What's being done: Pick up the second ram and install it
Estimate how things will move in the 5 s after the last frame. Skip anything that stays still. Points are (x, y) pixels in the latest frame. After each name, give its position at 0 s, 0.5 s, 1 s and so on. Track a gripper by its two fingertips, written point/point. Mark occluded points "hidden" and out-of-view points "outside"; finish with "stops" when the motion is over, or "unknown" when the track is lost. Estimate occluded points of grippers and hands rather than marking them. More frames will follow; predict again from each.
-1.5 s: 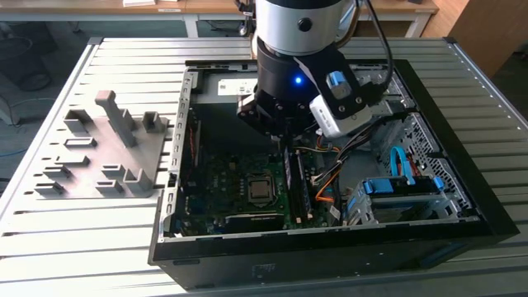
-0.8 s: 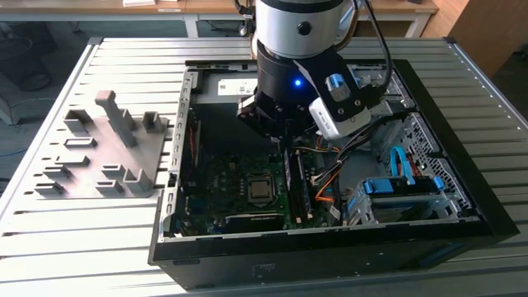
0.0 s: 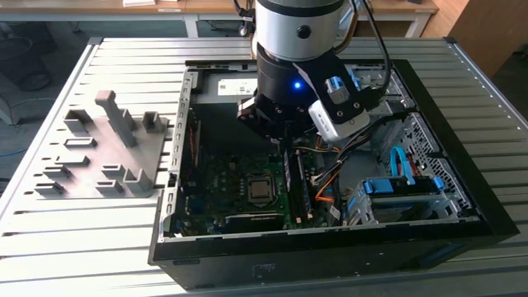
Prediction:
RAM stick: (288, 168) (287, 171) (286, 173) (286, 173) (285, 173) (285, 175) (285, 176) (285, 178) (287, 180) (289, 183) (292, 185)
gripper: (286, 152)/(284, 153) (286, 155)/(283, 156) (286, 158)/(283, 158) (285, 157)/(283, 157) (285, 154)/(282, 154) (285, 153)/(282, 153) (285, 156)/(283, 155) (285, 159)/(283, 159) (285, 164)/(283, 164) (286, 167)/(284, 167) (293, 170)/(290, 170)

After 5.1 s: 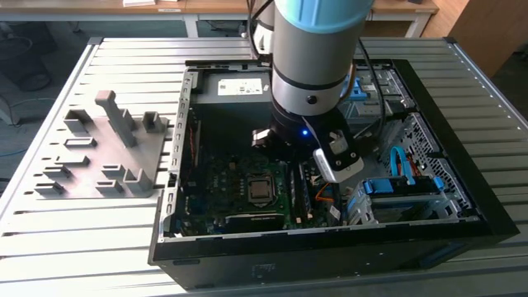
gripper: (293, 170)/(291, 170) (294, 173)/(291, 173) (294, 175)/(291, 175) (295, 177)/(292, 177) (293, 178)/(291, 178) (293, 179)/(291, 179) (293, 180)/(291, 180) stops

